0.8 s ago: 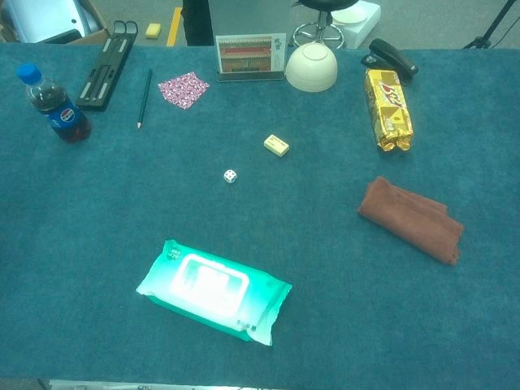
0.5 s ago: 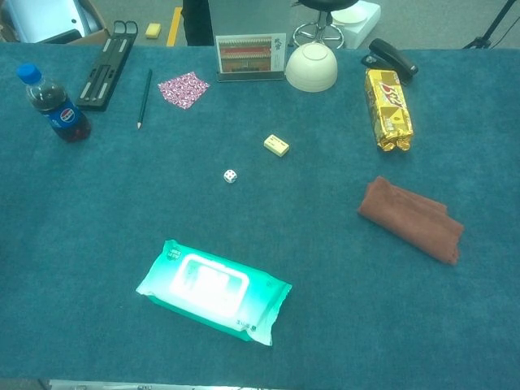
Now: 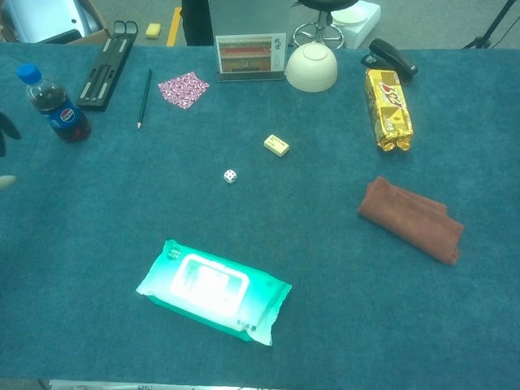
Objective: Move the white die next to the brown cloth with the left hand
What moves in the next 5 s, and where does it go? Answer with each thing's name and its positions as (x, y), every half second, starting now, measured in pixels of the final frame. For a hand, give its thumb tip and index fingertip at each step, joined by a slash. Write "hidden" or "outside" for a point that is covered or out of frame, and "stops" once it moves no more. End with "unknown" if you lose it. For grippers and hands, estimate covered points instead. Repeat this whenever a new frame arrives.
left robot hand: (15, 179)/(2, 155) (95, 188)/(98, 157) (166, 199)/(178, 167) (212, 204)/(226, 179) (233, 194)/(249, 174) (231, 186)/(252, 166) (225, 185)/(247, 168) (223, 184)/(245, 168) (222, 182)/(241, 167) (221, 183)/(237, 170) (222, 182)/(231, 173)
right robot hand: outside outside (505, 118)/(497, 63) (512, 109)/(507, 53) (516, 110)/(511, 54) (516, 116)/(512, 61) (514, 125)/(508, 73) (513, 131)/(507, 81) (517, 135)/(512, 85) (518, 136)/(513, 85) (518, 136)/(517, 85)

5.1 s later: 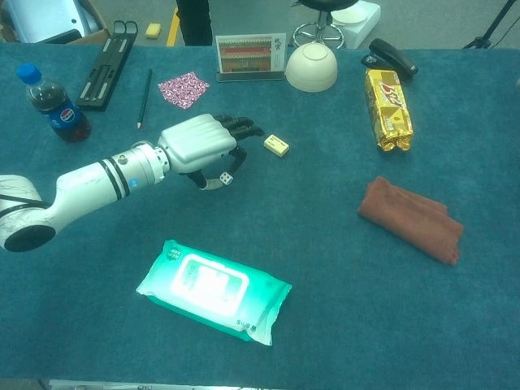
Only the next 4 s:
white die: (226, 178) (211, 159) (172, 116) (140, 85) (224, 122) (326, 173) (357, 187) stops
left robot hand: (223, 182)/(230, 173) (207, 164)/(214, 153) (169, 123)/(172, 109) (137, 93)/(138, 76) (118, 99)/(128, 54) (104, 113)/(118, 56) (97, 117)/(108, 66) (48, 107)/(51, 61) outside
right robot hand: (518, 136)/(518, 85) (518, 137)/(514, 87) (516, 139)/(511, 90) (507, 143)/(503, 93) (507, 145)/(502, 97) (509, 146)/(504, 99) (510, 147)/(506, 99) (516, 147)/(514, 96) outside

